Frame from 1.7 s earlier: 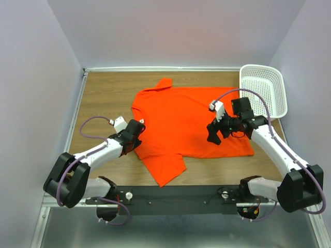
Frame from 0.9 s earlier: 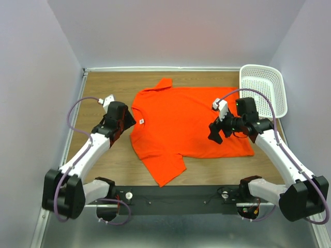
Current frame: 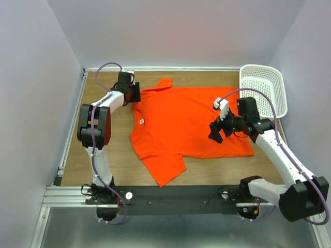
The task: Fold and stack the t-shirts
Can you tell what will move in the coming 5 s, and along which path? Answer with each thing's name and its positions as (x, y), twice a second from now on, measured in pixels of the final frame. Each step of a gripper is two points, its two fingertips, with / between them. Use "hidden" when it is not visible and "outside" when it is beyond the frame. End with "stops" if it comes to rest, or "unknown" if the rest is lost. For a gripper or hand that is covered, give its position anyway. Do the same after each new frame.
orange t-shirt: (186, 126) (185, 126) (174, 127) (165, 128) stops
robot's left gripper: (130, 99)/(139, 99) (135, 104)/(135, 104) (108, 118)/(113, 117) (127, 85)/(135, 87) (133, 85)/(139, 89) (137, 89)/(142, 92) (136, 91)/(140, 93) (138, 91)/(138, 91) (134, 78)/(134, 78) stops
robot's right gripper: (209, 136)/(218, 124) (209, 136)/(218, 124) (209, 136)/(218, 124) (206, 132)/(215, 121) (205, 132)/(214, 121) (206, 132)/(214, 121) (206, 132)/(215, 121) (207, 129)/(216, 118) (205, 91)/(215, 89) (199, 81)/(207, 83) (199, 80)/(204, 81)

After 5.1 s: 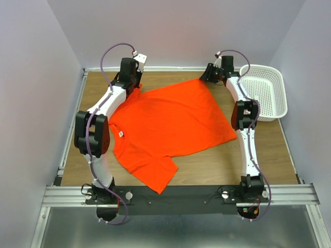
orange t-shirt: (166, 128) (166, 128) (167, 123) (163, 92) (161, 74) (171, 116) (170, 140) (169, 129) (169, 124) stops
robot's left gripper: (135, 80)/(135, 80) (135, 80)/(135, 80) (128, 70)/(128, 70) (107, 49)/(107, 49) (45, 40)/(45, 40) (87, 45)/(87, 45) (132, 77)/(132, 77) (124, 69)/(124, 69) (123, 69)/(123, 69) (123, 71)/(123, 71) (122, 74)/(122, 74)
robot's right gripper: (199, 80)/(203, 81) (199, 80)/(199, 80) (204, 64)/(204, 64) (219, 39)/(219, 39) (274, 7)/(274, 7) (241, 42)/(241, 42) (211, 91)/(211, 91) (212, 81)/(212, 81) (213, 82)/(213, 82) (216, 85)/(216, 85) (216, 85)/(216, 85)

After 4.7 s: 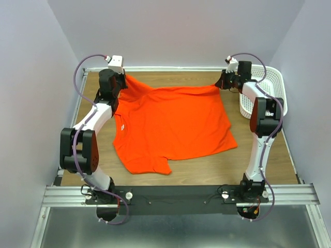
orange t-shirt: (170, 125) (170, 126) (170, 127) (170, 128) (170, 129) (170, 130) stops
robot's left gripper: (123, 75)/(123, 75) (122, 78)/(122, 78) (123, 81)/(123, 81) (123, 82)/(123, 82) (124, 87)/(124, 87) (125, 90)/(125, 90) (126, 94)/(126, 94) (128, 97)/(128, 97) (130, 98)/(130, 98) (131, 101)/(131, 101) (131, 102)/(131, 102)
robot's right gripper: (215, 85)/(215, 85) (217, 87)/(217, 87) (219, 89)/(219, 89) (222, 90)/(222, 90) (222, 91)/(222, 91) (222, 91)/(222, 91) (222, 91)/(222, 91) (222, 94)/(223, 94) (226, 101)/(233, 97) (222, 94)/(229, 93) (220, 97)/(225, 96)

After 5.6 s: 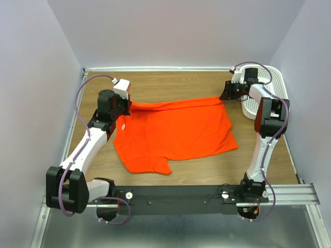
robot's left gripper: (131, 102)/(131, 102) (131, 102)/(131, 102) (132, 102)/(132, 102) (132, 102)/(132, 102) (132, 102)/(132, 102) (133, 102)/(133, 102) (133, 102)/(133, 102) (133, 102)/(133, 102) (132, 102)/(132, 102) (134, 107)/(134, 107) (139, 113)/(139, 113)
robot's right gripper: (219, 99)/(223, 98) (219, 98)/(221, 98) (221, 97)/(221, 97) (221, 112)/(230, 107) (220, 111)/(231, 104) (219, 106)/(225, 103) (222, 107)/(222, 107) (224, 112)/(229, 108) (220, 109)/(229, 102) (216, 114)/(224, 109) (215, 115)/(223, 109)

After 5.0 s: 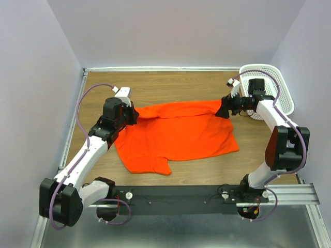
robot's left gripper: (139, 114)/(139, 114) (143, 119)/(143, 119) (145, 122)/(145, 122) (134, 118)/(149, 119) (147, 116)/(157, 118) (148, 116)/(156, 117) (147, 120)/(155, 121) (151, 120)/(151, 120) (157, 123)/(157, 123) (153, 119)/(163, 122) (120, 115)/(135, 115)
robot's right gripper: (215, 115)/(223, 109) (215, 115)/(223, 109) (215, 115)/(223, 110) (215, 115)/(223, 110) (211, 118)/(218, 112) (210, 124)/(216, 119) (210, 124)/(216, 119) (210, 124)/(216, 119) (210, 124)/(216, 119) (210, 126)/(215, 120) (195, 179)/(184, 162)

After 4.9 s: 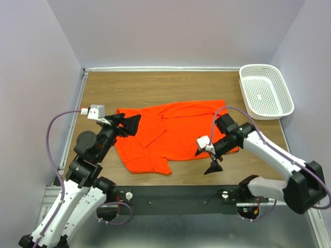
robot's left gripper: (125, 113)/(140, 114) (114, 116)/(131, 116) (111, 116)/(128, 118) (111, 116)/(128, 118) (147, 127)/(153, 128) (164, 144)/(169, 146) (158, 143)/(163, 145) (155, 144)/(159, 146) (156, 144)/(156, 144) stops
robot's right gripper: (203, 173)/(195, 156) (178, 183)/(168, 169) (166, 171)/(165, 170) (168, 134)/(175, 120) (175, 134)/(179, 121) (190, 120)/(194, 115) (191, 120)/(194, 114) stops

